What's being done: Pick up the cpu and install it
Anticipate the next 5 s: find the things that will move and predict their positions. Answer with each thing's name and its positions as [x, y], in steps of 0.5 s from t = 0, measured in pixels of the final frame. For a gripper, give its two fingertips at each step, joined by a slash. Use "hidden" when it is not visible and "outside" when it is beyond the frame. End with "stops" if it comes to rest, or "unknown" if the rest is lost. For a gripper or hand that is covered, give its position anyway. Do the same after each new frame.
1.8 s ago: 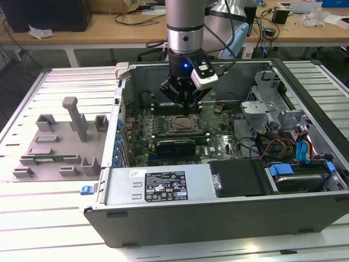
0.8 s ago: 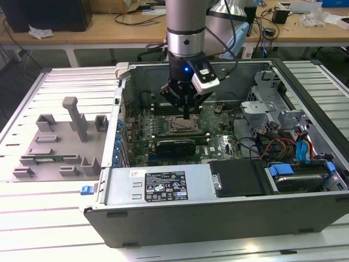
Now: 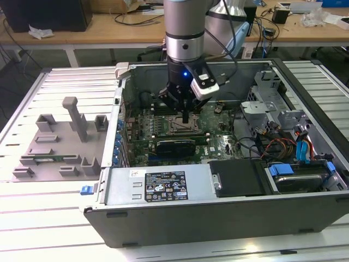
gripper: [186, 122]/[186, 122] [184, 123]/[184, 123] [184, 124]/[183, 124] [183, 124]/[183, 124] [182, 125]/[182, 125] [181, 126]/[181, 126] [181, 126]/[180, 126] [180, 126]/[180, 126] [179, 127]/[179, 127] [176, 128]/[175, 128] [175, 129]/[174, 129]

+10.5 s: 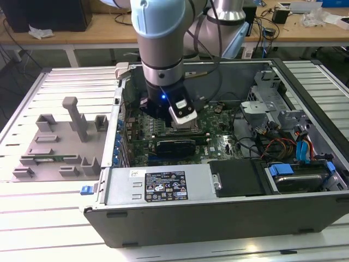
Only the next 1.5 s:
gripper: [169, 125]/[169, 125] [174, 127]/[174, 126] [183, 125]/[183, 125] [186, 119]/[185, 119]

